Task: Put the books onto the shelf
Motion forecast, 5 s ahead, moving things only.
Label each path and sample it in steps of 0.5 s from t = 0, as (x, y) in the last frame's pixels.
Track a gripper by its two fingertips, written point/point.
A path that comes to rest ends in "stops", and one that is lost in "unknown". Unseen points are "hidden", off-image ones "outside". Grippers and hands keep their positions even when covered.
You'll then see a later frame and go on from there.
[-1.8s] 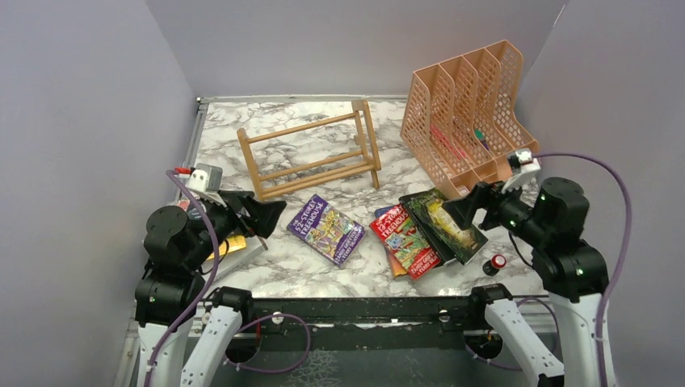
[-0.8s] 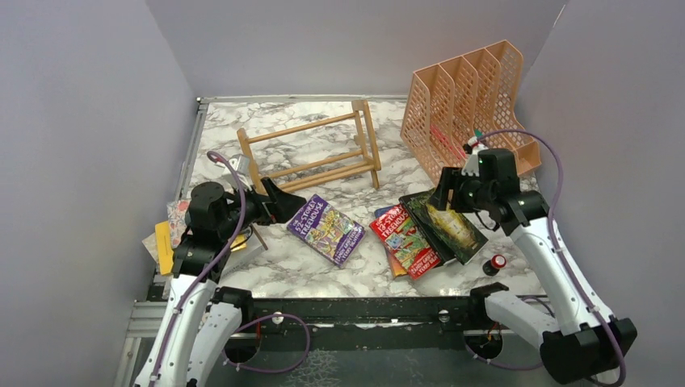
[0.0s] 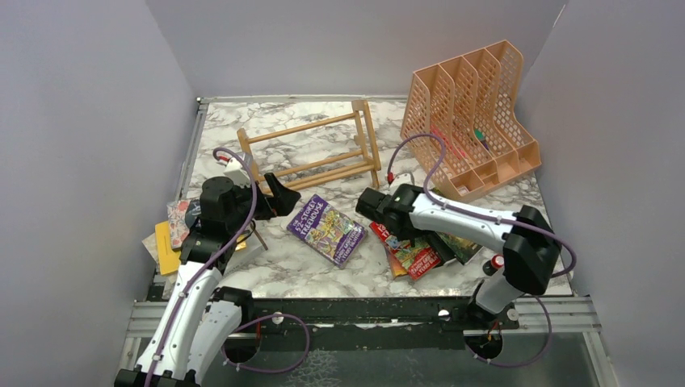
black hardcover book: (431, 230) (432, 230) (430, 227) (420, 219) (388, 202) (361, 194) (333, 185) (335, 182) (333, 181) (332, 180) (325, 168)
red paperback book: (406, 242) (406, 242) (404, 241) (396, 240) (375, 237) stops
blue and orange book: (408, 237) (408, 237) (408, 237) (405, 237) (390, 237) stops
robot's left gripper: (274, 196)/(299, 193) (267, 200)/(294, 196) (266, 200)/(293, 195) (267, 201)/(293, 196) (280, 202)/(304, 197) (301, 191)/(317, 185) (308, 192)/(320, 187) (314, 191)/(321, 190) (316, 189)/(317, 190) (316, 186)/(316, 187) (272, 164)/(296, 160)
robot's right gripper: (414, 231)/(430, 227) (424, 238)/(436, 235) (431, 232)/(432, 231) (411, 215)/(412, 214) (388, 192)/(389, 191) (361, 188)/(362, 187) (350, 198)/(351, 198) (357, 198)/(357, 198) (358, 201)/(359, 201) (341, 192)/(342, 192) (330, 176)/(334, 175)

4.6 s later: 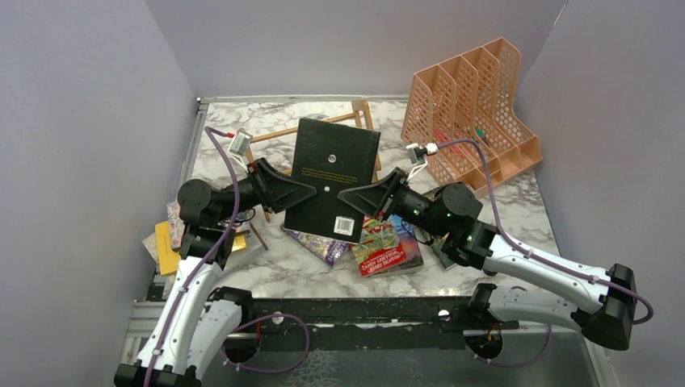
black hardcover book: (332, 180) (319, 165) (286, 153) (263, 153) (258, 157) stops
robot's left gripper: (315, 184)/(316, 186) (257, 167)/(284, 161) (204, 162)/(240, 152) (188, 165)/(227, 155) (187, 166)/(227, 155) (199, 165)/(238, 155) (205, 164)/(242, 155) (223, 173)/(258, 167) (264, 178)/(290, 177) (280, 173)/(306, 179) (278, 172)/(305, 179)
robot's right gripper: (340, 192)/(341, 191) (324, 168)/(328, 167) (291, 158)/(295, 157) (265, 159)/(270, 158) (258, 166)/(267, 163) (262, 173)/(270, 170) (251, 183)/(260, 179) (285, 184)/(296, 179) (368, 184)/(392, 181) (409, 210)/(435, 208) (415, 224)/(440, 220)

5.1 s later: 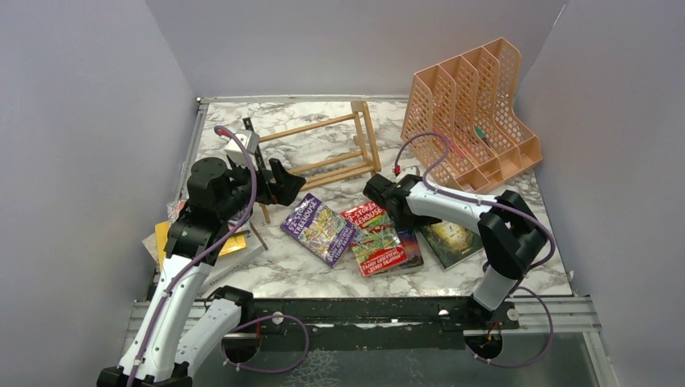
green hardcover book: (447, 227) (446, 226) (449, 226) (449, 226) (446, 221) (436, 202) (419, 169) (355, 176) (340, 195) (341, 184) (338, 168)
robot's left gripper: (277, 173)/(305, 179) (274, 172)/(303, 178) (273, 172)/(302, 178) (272, 171)/(301, 177) (272, 171)/(301, 177) (276, 173)/(304, 177) (301, 177)/(321, 175) (318, 179)/(333, 178) (325, 184)/(332, 193) (325, 187)/(325, 188) (322, 165)/(322, 166)
robot's right gripper: (414, 224)/(440, 219) (413, 224)/(431, 215) (418, 224)/(433, 217) (420, 226)/(438, 215) (422, 211)/(426, 208) (426, 194)/(428, 194) (429, 157)/(431, 157) (377, 162)/(378, 161) (369, 177)/(369, 177) (369, 172)/(370, 169) (355, 181)/(355, 180)

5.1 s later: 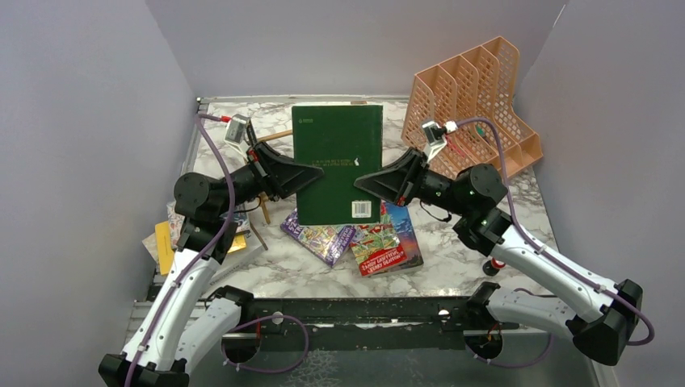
green hardcover book: (337, 165) (331, 143) (294, 142) (270, 151) (267, 155) stops
robot's left gripper: (321, 165)/(322, 166) (251, 147)/(280, 143) (202, 152)/(240, 142) (205, 155)/(244, 147) (210, 156)/(248, 148) (211, 156)/(249, 149) (214, 156)/(252, 149) (221, 165)/(258, 159) (237, 193)/(260, 187) (243, 187)/(251, 185) (249, 183)/(253, 182)
robot's right gripper: (355, 181)/(355, 180) (345, 156)/(347, 155) (302, 153)/(305, 151) (277, 161)/(280, 160) (265, 167)/(273, 164) (258, 171)/(269, 167) (255, 171)/(265, 167) (273, 179)/(290, 172) (348, 157)/(371, 154) (366, 159)/(388, 158) (365, 149)/(378, 148)

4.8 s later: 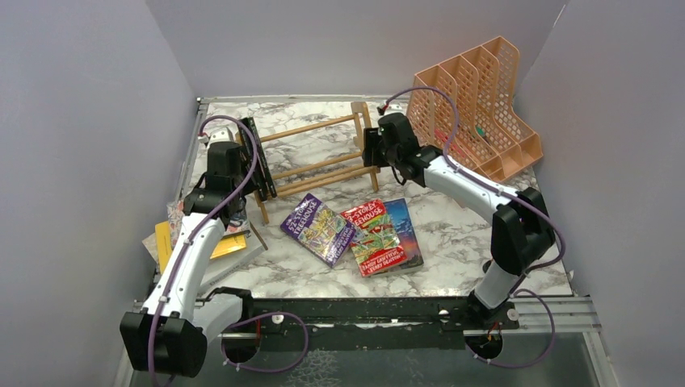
black hardcover book: (254, 159) (254, 159) (262, 145) stops
green hardcover book: (262, 156) (262, 156) (271, 143) stops
floral Little Women book: (209, 218) (209, 218) (209, 218) (209, 218) (209, 218) (209, 218) (209, 218) (212, 219) (219, 223) (239, 218) (279, 189)
robot's left gripper: (244, 181)/(250, 178) (251, 183)/(251, 182) (258, 169)/(258, 169) (240, 167)/(244, 166) (211, 162)/(228, 155) (196, 164)/(230, 152) (191, 167)/(229, 155) (193, 167)/(231, 156) (204, 165)/(241, 155) (208, 167)/(243, 157) (217, 165)/(251, 155)
robot's right gripper: (365, 155)/(382, 153) (369, 147)/(375, 146) (378, 143)/(382, 143) (373, 133)/(389, 132) (302, 207)/(319, 203) (255, 226)/(273, 230) (238, 222)/(255, 228) (243, 224)/(247, 226) (252, 226)/(256, 227) (272, 220)/(274, 222) (319, 205)/(320, 207)

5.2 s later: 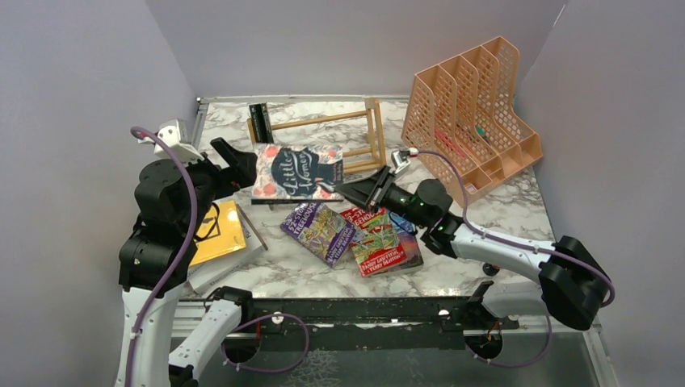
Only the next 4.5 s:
floral Little Women book: (298, 173) (308, 136) (302, 130) (300, 130) (297, 129) (294, 128) (300, 134) (295, 140) (285, 143) (284, 143)
robot's left gripper: (223, 164)/(255, 154) (254, 161)/(280, 151) (279, 145)/(290, 135) (280, 140)/(283, 133) (276, 132)/(278, 128) (278, 122)/(284, 120) (289, 120)/(295, 119) (289, 129)/(295, 129) (274, 131)/(280, 131) (264, 120)/(276, 119)
robot's right gripper: (337, 186)/(337, 188) (345, 156)/(345, 158) (340, 151)/(339, 155) (336, 153)/(336, 157) (339, 158)/(339, 169) (372, 170)/(381, 177) (373, 182)/(384, 189) (374, 187)/(386, 194) (374, 189)/(386, 196) (366, 186)/(379, 191)

